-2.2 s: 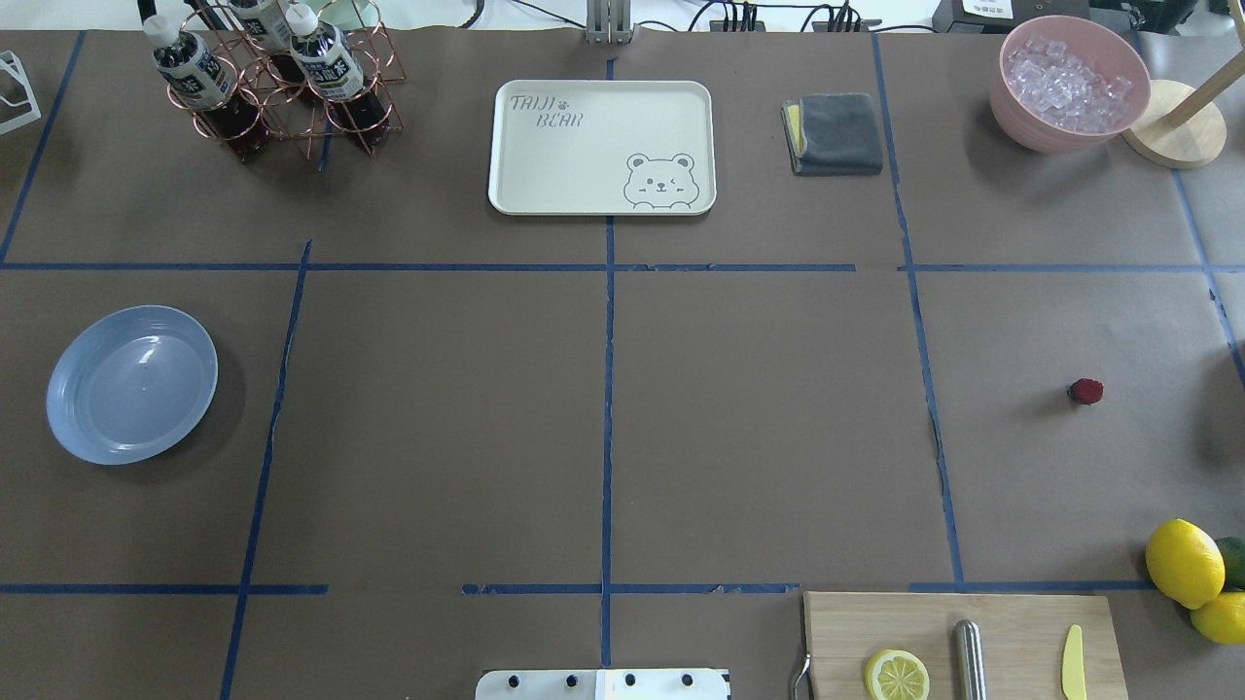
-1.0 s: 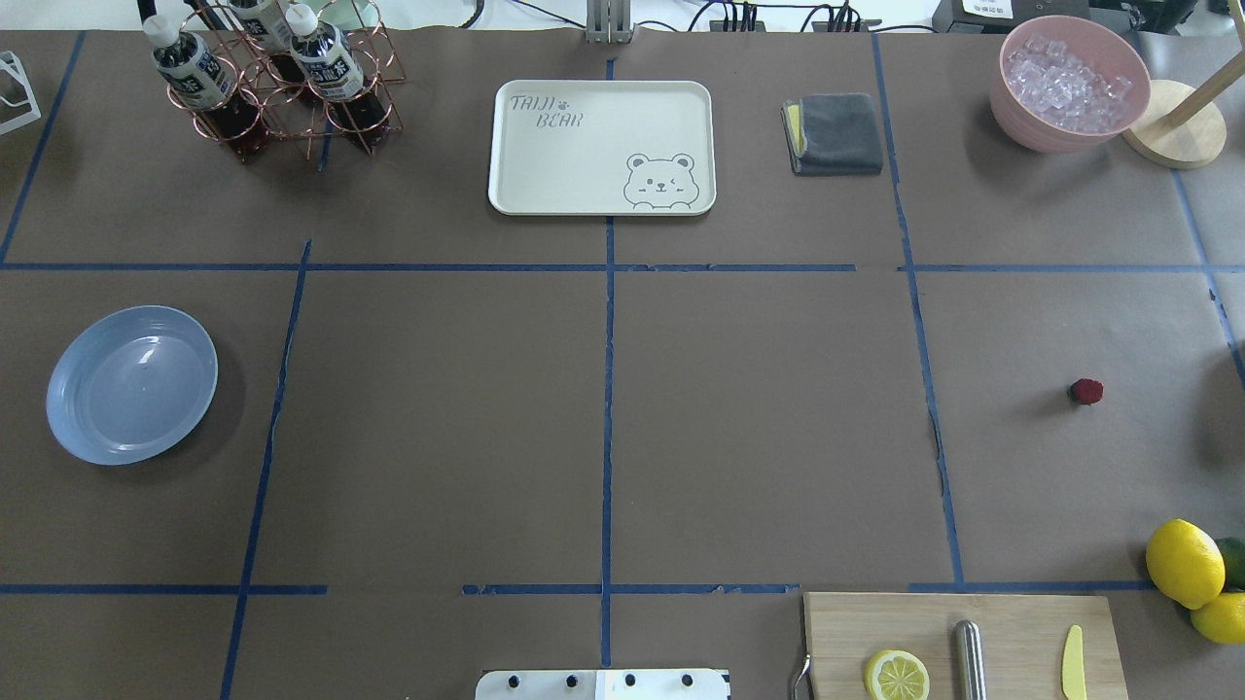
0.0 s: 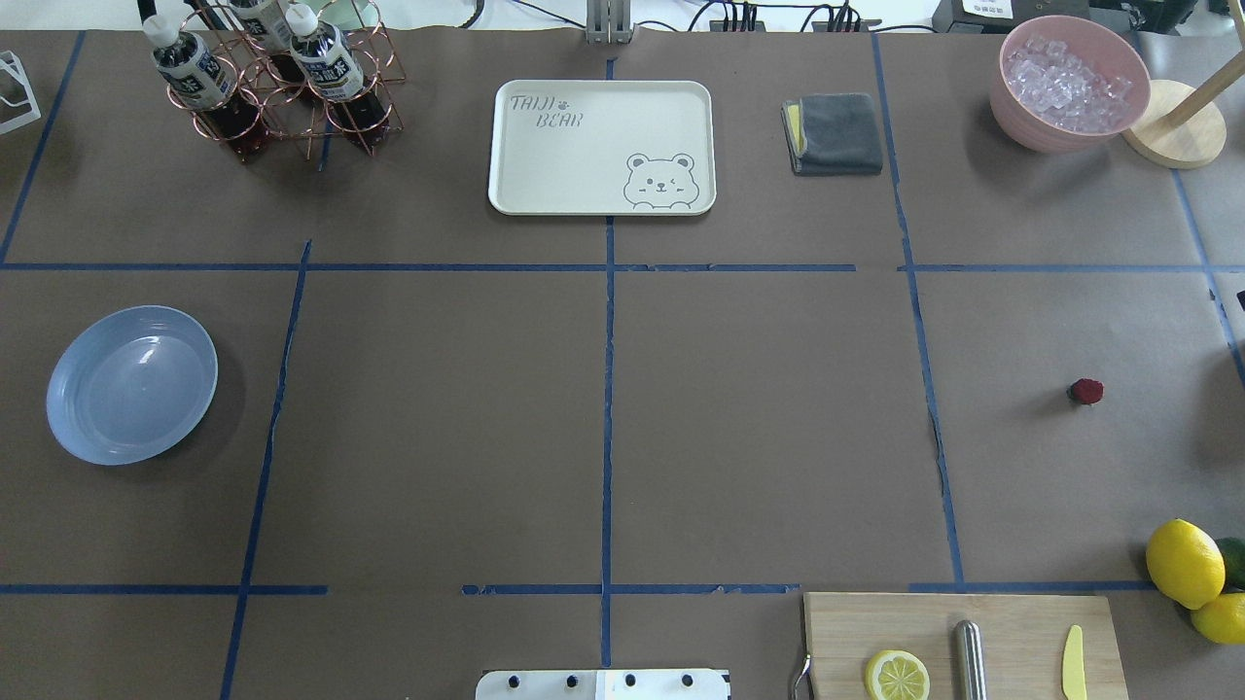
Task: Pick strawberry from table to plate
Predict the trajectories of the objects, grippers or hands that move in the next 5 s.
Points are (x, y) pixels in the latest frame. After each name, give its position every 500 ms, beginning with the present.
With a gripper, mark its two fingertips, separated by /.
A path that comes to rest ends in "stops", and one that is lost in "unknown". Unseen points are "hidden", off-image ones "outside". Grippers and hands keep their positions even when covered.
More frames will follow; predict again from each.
blue plate: (132, 385) (132, 385) (132, 385) (139, 383) (159, 379) (178, 374) (247, 345) (431, 336) (586, 364) (613, 386) (612, 391)
robot's left gripper: outside outside/(47, 346) (23, 342)/(71, 359) (39, 350)/(79, 366) (60, 358)/(70, 362) (88, 352)/(90, 353) (152, 323)/(154, 323) (352, 334)/(354, 333) (513, 382)/(516, 381) (531, 404)/(534, 403) (530, 409)/(535, 408)
robot's right gripper: (1242, 305)/outside (1228, 305)/outside (1226, 306)/outside (1226, 307)/outside (1221, 309)/outside (1220, 308)/outside stops

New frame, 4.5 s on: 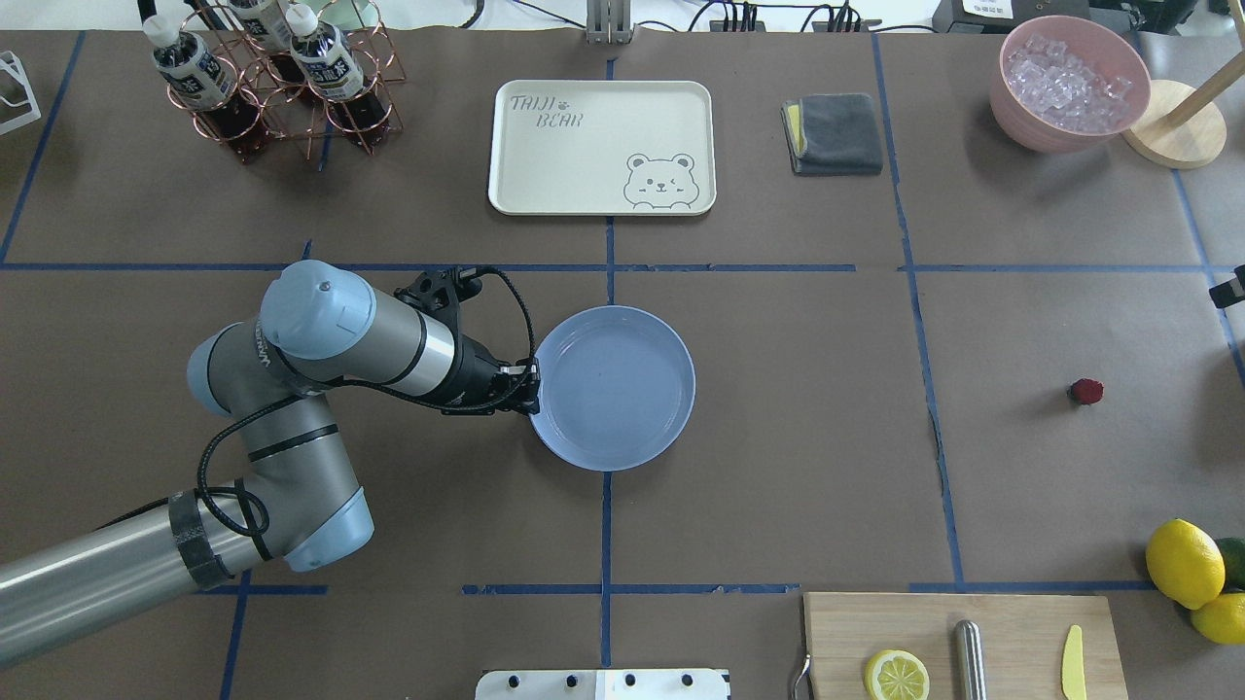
robot's left gripper: (531, 404)/(534, 403) (530, 409)/(535, 408) (511, 408)/(549, 396) (503, 382)/(552, 366) (502, 377)/(552, 360) (502, 376)/(552, 359) (501, 376)/(552, 358) (499, 374)/(550, 356) (490, 376)/(542, 359) (491, 373)/(543, 355) (477, 357)/(529, 338)
robot's right gripper: (1215, 300)/outside (1215, 300)/outside (1215, 300)/outside (1176, 321)/(1239, 312) (1092, 355)/(1161, 352) (1057, 382)/(1122, 384) (1049, 388)/(1110, 391) (1052, 393)/(1106, 395) (1061, 391)/(1084, 392) (957, 367)/(979, 369) (740, 379)/(763, 385)

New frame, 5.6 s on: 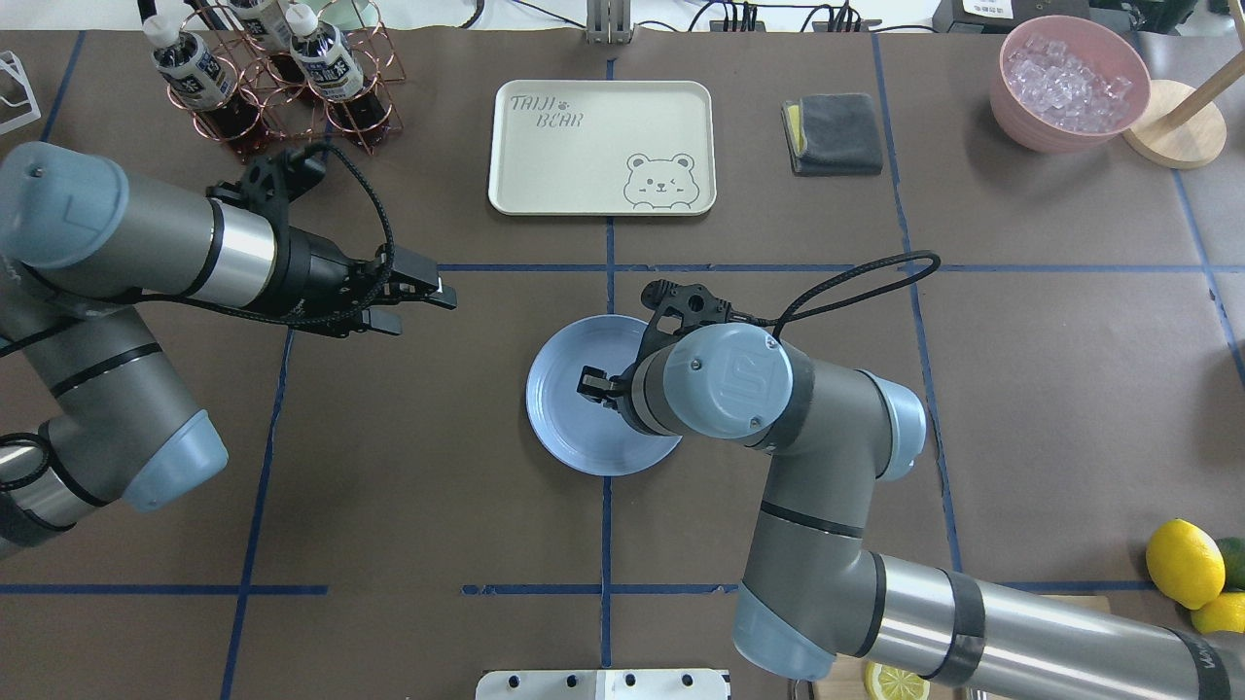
robot's left gripper: (401, 321)/(452, 297) (385, 311)/(437, 285) (383, 311)/(437, 284) (382, 311)/(435, 284) (382, 311)/(435, 285) (377, 313)/(431, 286) (293, 301)/(346, 284) (99, 286)/(155, 294) outside outside outside
robot's right gripper: (608, 398)/(633, 406) (593, 397)/(618, 404) (596, 396)/(620, 403) (598, 394)/(622, 401) (587, 391)/(632, 404) (577, 364)/(649, 386) (711, 320)/(788, 349) (959, 307)/(1041, 321) (1203, 324)/outside outside outside

